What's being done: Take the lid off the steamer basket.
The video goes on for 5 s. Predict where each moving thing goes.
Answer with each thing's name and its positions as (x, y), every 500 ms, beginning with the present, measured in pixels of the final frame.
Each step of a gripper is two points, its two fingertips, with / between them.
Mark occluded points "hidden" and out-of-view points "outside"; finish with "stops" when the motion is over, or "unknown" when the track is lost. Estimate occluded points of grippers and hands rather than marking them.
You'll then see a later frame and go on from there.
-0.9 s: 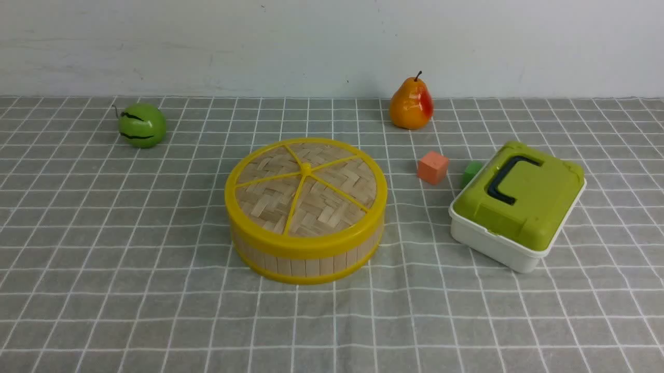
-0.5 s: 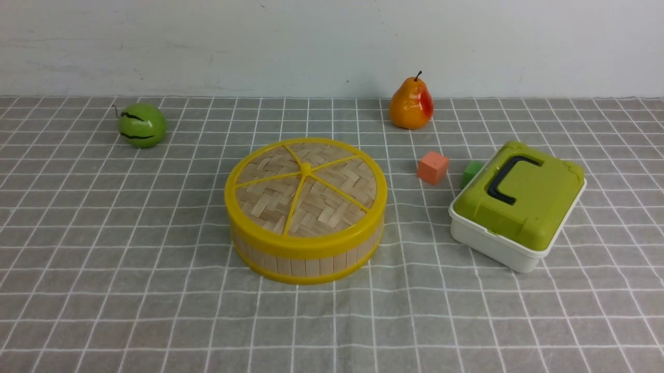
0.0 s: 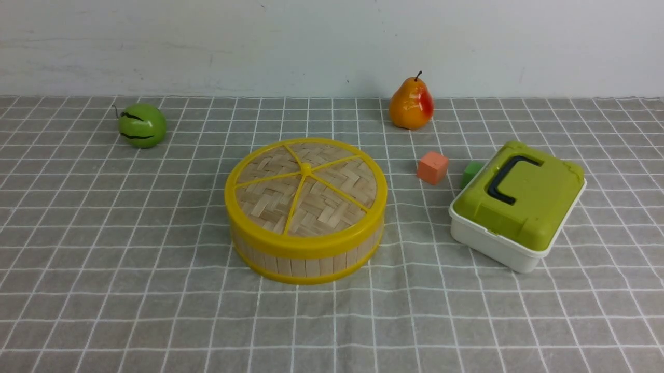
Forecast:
yellow-rimmed woven steamer lid: (306, 194) (306, 194) (306, 194) (306, 194) (306, 194) (306, 194) (306, 194) (306, 194) (306, 194) (305, 177) (303, 136)
robot's left gripper: outside outside outside outside outside (148, 82)/(148, 82) (306, 113)/(306, 113) (304, 145)/(329, 152) (294, 154)/(320, 160) (295, 170)/(317, 175) (302, 170)/(311, 172)

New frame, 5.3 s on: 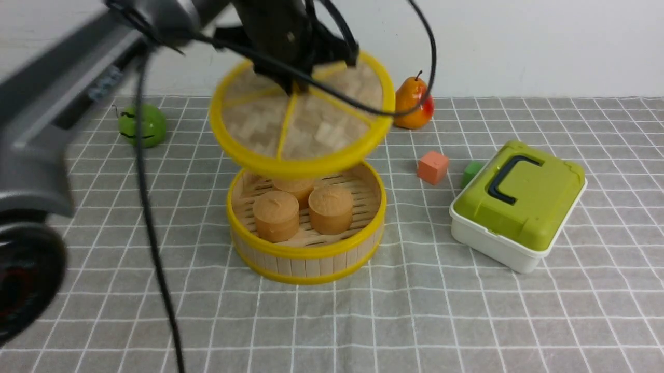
yellow-rimmed woven steamer lid: (302, 111) (220, 170) (139, 229) (142, 234) stops
robot's left gripper: (283, 64)/(293, 66) (61, 120)/(74, 121) (125, 209)/(143, 209) (1, 29)/(19, 24) outside outside outside stops

